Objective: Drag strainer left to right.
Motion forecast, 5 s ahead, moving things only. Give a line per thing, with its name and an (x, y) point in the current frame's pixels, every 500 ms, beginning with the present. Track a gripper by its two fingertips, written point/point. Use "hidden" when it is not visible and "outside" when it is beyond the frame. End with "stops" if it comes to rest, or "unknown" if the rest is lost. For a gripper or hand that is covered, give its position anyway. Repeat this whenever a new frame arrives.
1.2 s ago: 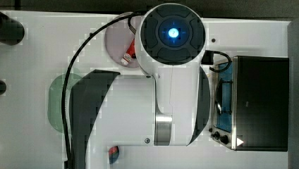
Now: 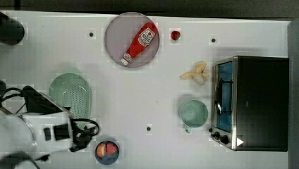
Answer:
green oval strainer: (70, 102) (70, 102) (70, 102) (70, 102) (73, 103) (80, 104) (94, 104) (109, 104) (127, 103) (145, 101) (157, 101)
gripper: (85, 132)/(61, 113) (61, 128)/(47, 108) (64, 120)/(60, 99) (74, 121)/(72, 101) (85, 118)/(84, 100) (92, 116)/(93, 97) (105, 115)/(106, 96) (123, 114)/(124, 96) (145, 110)/(148, 91) (162, 112)/(163, 93) (171, 113)/(172, 94)

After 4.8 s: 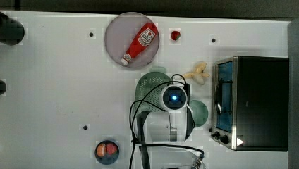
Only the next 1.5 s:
gripper: (168, 111)/(169, 92) (169, 118)/(168, 99) (169, 110)/(161, 88) (175, 128)/(157, 97)

